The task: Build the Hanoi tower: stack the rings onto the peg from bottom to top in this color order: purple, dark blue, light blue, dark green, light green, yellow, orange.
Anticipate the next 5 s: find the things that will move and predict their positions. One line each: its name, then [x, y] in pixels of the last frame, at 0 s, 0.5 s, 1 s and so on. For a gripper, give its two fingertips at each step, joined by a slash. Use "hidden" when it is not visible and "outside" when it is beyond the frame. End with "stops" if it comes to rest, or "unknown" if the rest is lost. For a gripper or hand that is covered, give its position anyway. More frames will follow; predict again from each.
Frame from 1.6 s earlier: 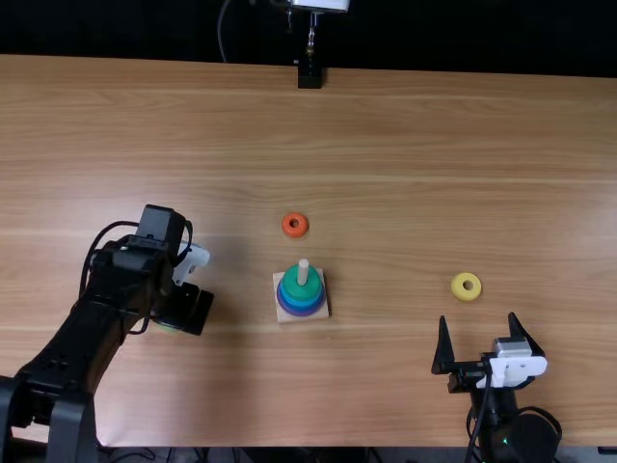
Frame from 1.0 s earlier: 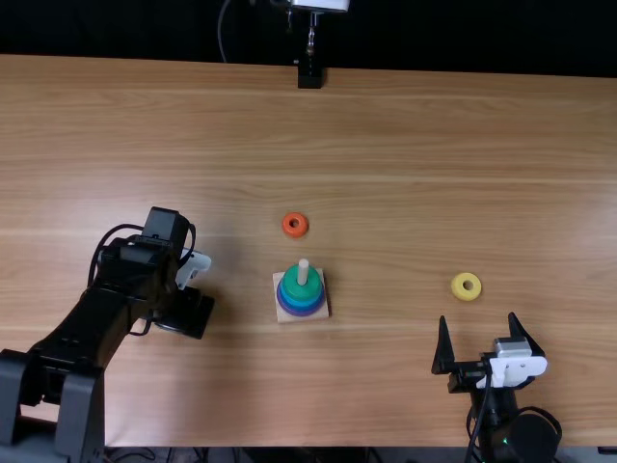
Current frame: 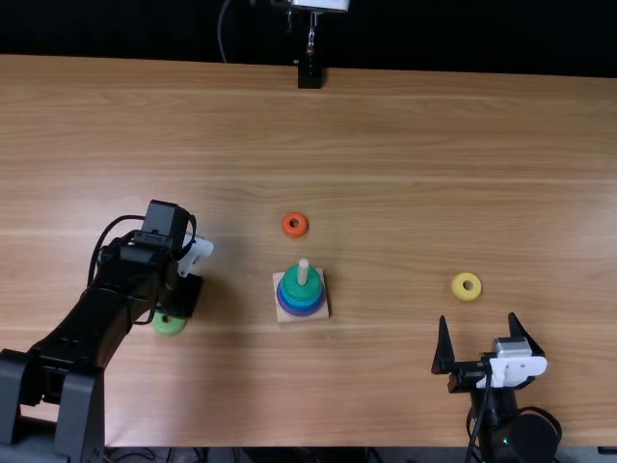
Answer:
robot's left gripper: [164, 299]/[183, 304] [144, 319]/[187, 331] [139, 326]/[188, 338] [147, 326]/[179, 334] [155, 274]/[189, 283] [198, 256]/[237, 265] [253, 242]/[291, 253] [274, 252]/[312, 263] [282, 254]/[320, 265] [282, 255]/[320, 265] [287, 259]/[324, 270]

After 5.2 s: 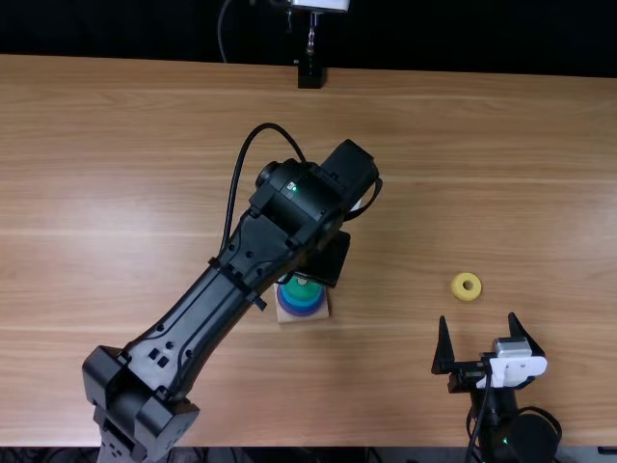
robot's left gripper: [287, 259]/[324, 271] [289, 264]/[338, 278] [283, 262]/[342, 277] [257, 246]/[322, 256] [183, 185]/[249, 184] [114, 278]/[173, 273] [115, 314]/[175, 317] [110, 311]/[172, 316] stops

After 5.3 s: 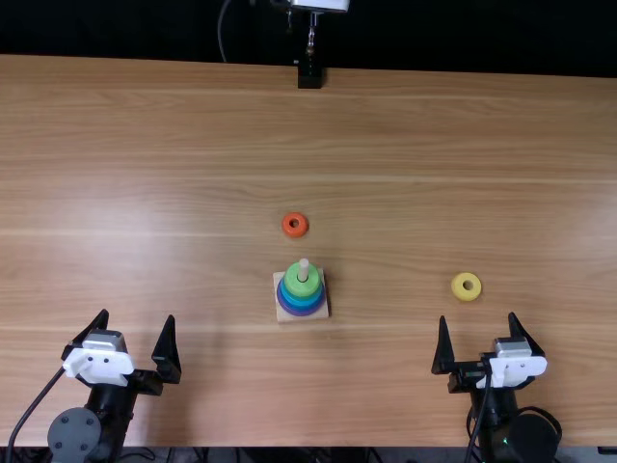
yellow ring: [467, 287] [467, 287] [467, 287] [467, 287] [467, 287] [467, 287] [467, 287] [467, 287] [466, 287] [468, 272] [451, 255]
robot's right gripper: [443, 316]/[509, 311] [483, 293]/[560, 293] [478, 230]/[551, 228] [448, 231]/[508, 228] [446, 242]/[502, 242] [442, 266]/[496, 266] [438, 279]/[491, 279] [437, 279]/[489, 280] [441, 281]/[485, 282] [452, 265]/[480, 265] [439, 252]/[468, 248]

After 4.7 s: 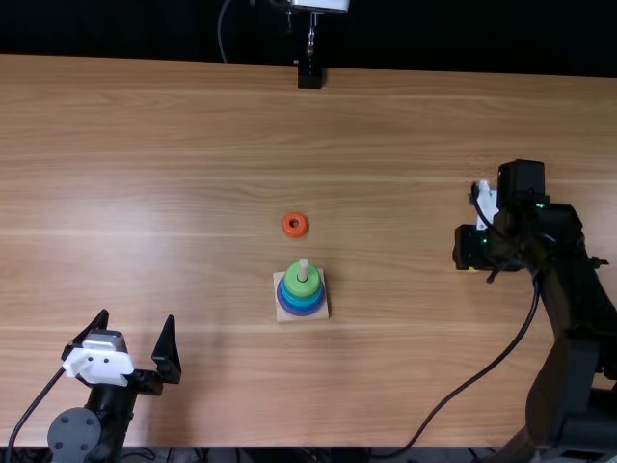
yellow ring: [471, 258] [433, 252] hidden hidden hidden hidden hidden hidden hidden hidden hidden
robot's right gripper: [456, 252]/[485, 252] [412, 249]/[440, 240] [364, 257]/[390, 239] [331, 257]/[357, 234] [318, 259]/[343, 234] [308, 264]/[332, 238] [297, 267]/[321, 242] [289, 261]/[314, 236] [286, 264]/[310, 239] [285, 269]/[308, 243] [285, 271]/[308, 246]

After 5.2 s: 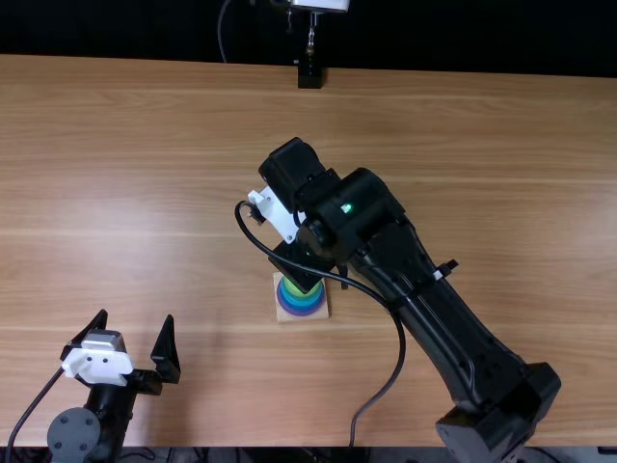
robot's right gripper: [285, 272]/[308, 246] [278, 276]/[313, 238] [260, 255]/[303, 210] [259, 225]/[306, 187] [269, 212]/[320, 188] [270, 226]/[317, 204] [264, 218]/[312, 196] [264, 220]/[311, 199] [265, 224]/[312, 203] [269, 229]/[314, 209] [281, 225]/[302, 215]

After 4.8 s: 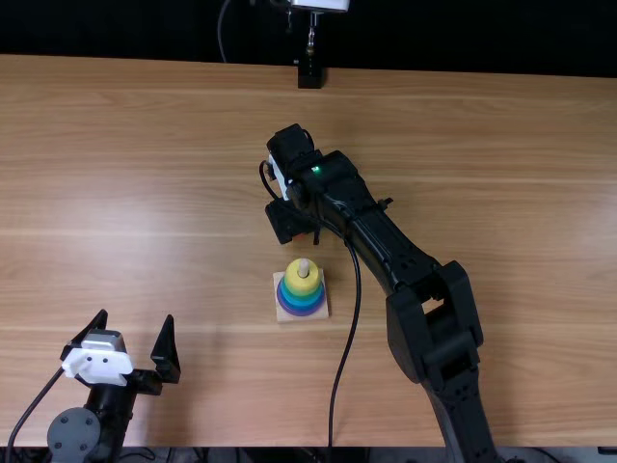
robot's right gripper: [277, 227]/[306, 213] [281, 225]/[302, 215] [287, 234]/[308, 224] [288, 229]/[310, 218] [292, 218]/[313, 204] [303, 212]/[325, 195] [316, 224]/[339, 206] [314, 254]/[337, 234] [305, 262]/[326, 240] [296, 269]/[317, 246] [296, 269]/[317, 246]

